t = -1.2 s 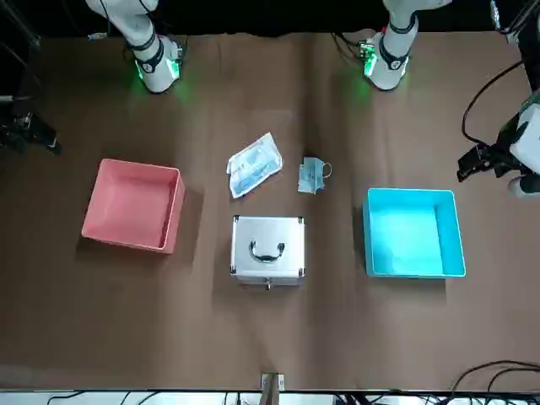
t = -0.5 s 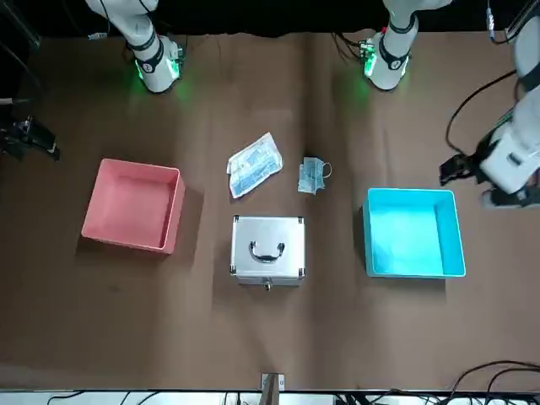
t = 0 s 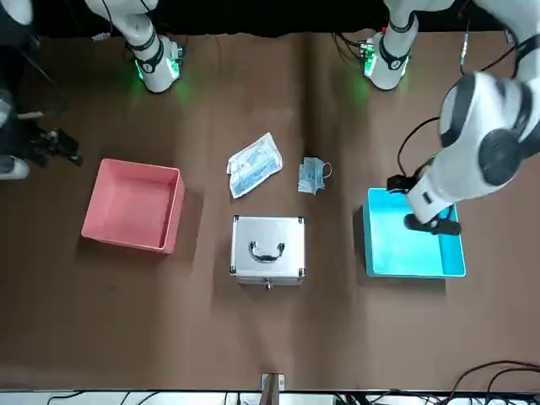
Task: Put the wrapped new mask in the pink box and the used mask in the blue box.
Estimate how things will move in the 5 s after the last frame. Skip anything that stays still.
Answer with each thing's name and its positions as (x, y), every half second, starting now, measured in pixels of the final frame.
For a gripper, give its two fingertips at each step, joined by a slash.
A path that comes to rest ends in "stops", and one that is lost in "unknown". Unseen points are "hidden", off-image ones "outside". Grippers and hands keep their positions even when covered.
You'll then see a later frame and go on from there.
wrapped mask in plastic packet: (255, 165) (255, 165) (255, 165) (255, 165) (255, 165) (254, 165) (254, 165) (245, 163) (208, 173) (167, 187) (131, 198)
folded blue used mask: (312, 175) (312, 175) (312, 175) (312, 175) (315, 179) (324, 190) (337, 197) (372, 210) (396, 231) (402, 237) (402, 233)
left gripper: (78, 165)/(81, 157) (137, 177)/(139, 169) (198, 177)/(198, 168) (238, 178)/(237, 168) (247, 179)/(245, 170) (247, 177)/(247, 171) (248, 177)/(248, 172) (239, 179)/(239, 175) (195, 189)/(195, 184) (151, 201)/(151, 196) (116, 211)/(116, 206)
right gripper: (389, 191)/(388, 179) (345, 196)/(345, 187) (317, 185)/(318, 175) (304, 177)/(305, 166) (306, 177)/(308, 169) (316, 184)/(317, 177) (330, 187)/(330, 183) (367, 199)/(366, 195) (393, 223)/(392, 218) (400, 233)/(400, 227) (402, 233)/(401, 227)

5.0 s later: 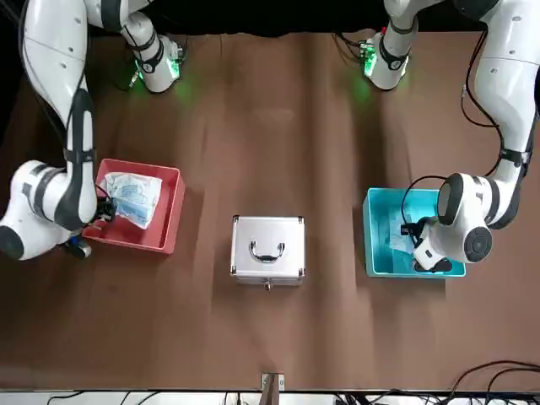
wrapped mask in plastic packet: (131, 198) (135, 203) (139, 211) stops
left gripper: (116, 211)/(116, 206) (116, 217)/(116, 212) (116, 228)/(119, 213) (96, 220)/(99, 208) (73, 208)/(76, 201) (46, 185)/(50, 178) (51, 175)/(54, 167) (58, 165)/(60, 157) (55, 158)/(57, 150) (49, 151)/(52, 143) (46, 147)/(49, 139)
right gripper: (402, 233)/(401, 227) (402, 241)/(402, 231) (427, 229)/(427, 218) (440, 207)/(438, 194) (450, 183)/(447, 169) (449, 179)/(447, 161) (451, 179)/(450, 161) stops

